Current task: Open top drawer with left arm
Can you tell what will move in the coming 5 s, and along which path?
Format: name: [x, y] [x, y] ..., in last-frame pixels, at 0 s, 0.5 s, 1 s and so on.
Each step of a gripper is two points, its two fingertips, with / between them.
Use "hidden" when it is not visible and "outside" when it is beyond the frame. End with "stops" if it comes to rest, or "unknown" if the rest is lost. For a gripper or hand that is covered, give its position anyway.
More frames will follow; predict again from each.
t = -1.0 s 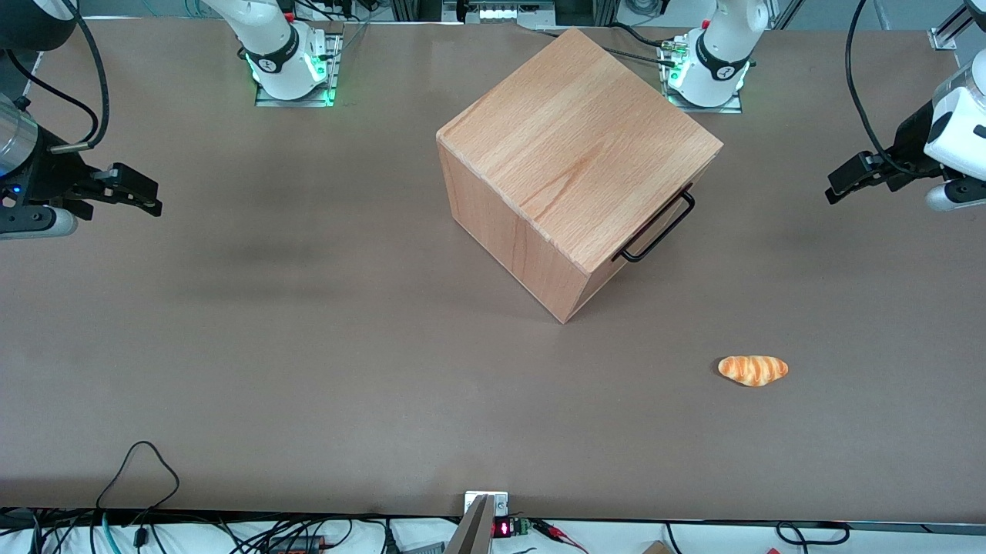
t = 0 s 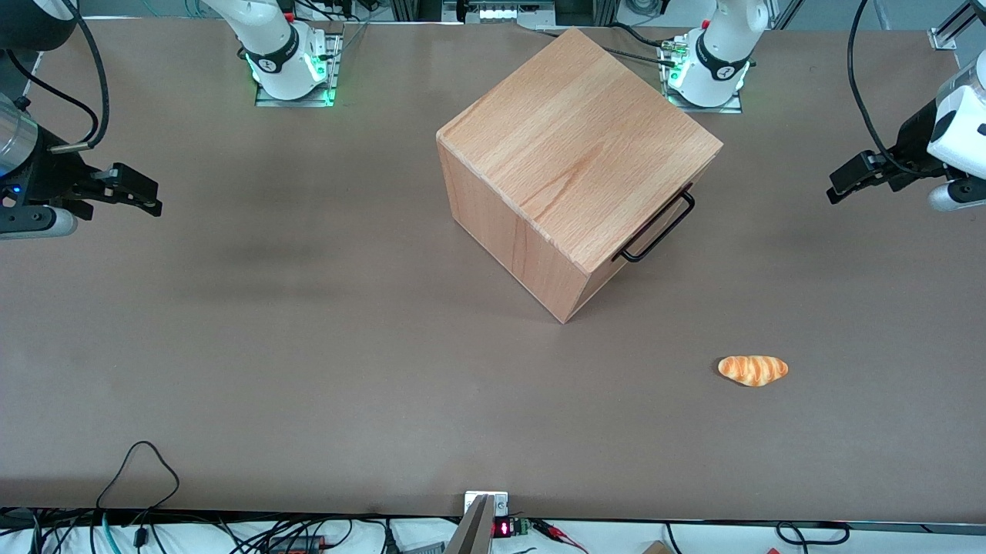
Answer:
wooden top drawer with black handle: [582, 175] [582, 175] [582, 175] [582, 175] [582, 175] [582, 175] [582, 175] [582, 175] [588, 180] [632, 217] [671, 248]
gripper: [832, 197]/[888, 186] [808, 202]/[865, 197] [712, 195]/[764, 209] [694, 217]/[737, 245] [677, 223]/[715, 256] [663, 223]/[698, 256] [659, 229]/[694, 261] [657, 231]/[692, 263] [661, 236]/[696, 267] [709, 263]/[748, 288] [757, 287]/[798, 311]

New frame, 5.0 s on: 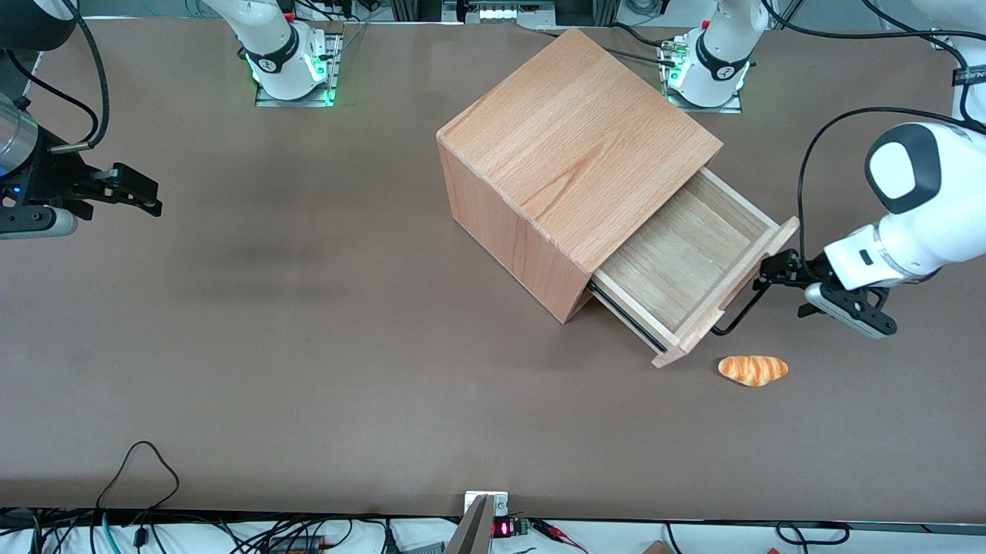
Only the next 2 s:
wooden top drawer with black handle: [670, 248] [687, 263] stops
gripper: [757, 286]/[798, 311] [785, 307]/[831, 333] [821, 290]/[876, 315] [864, 204]/[926, 219] [877, 163]/[942, 167]

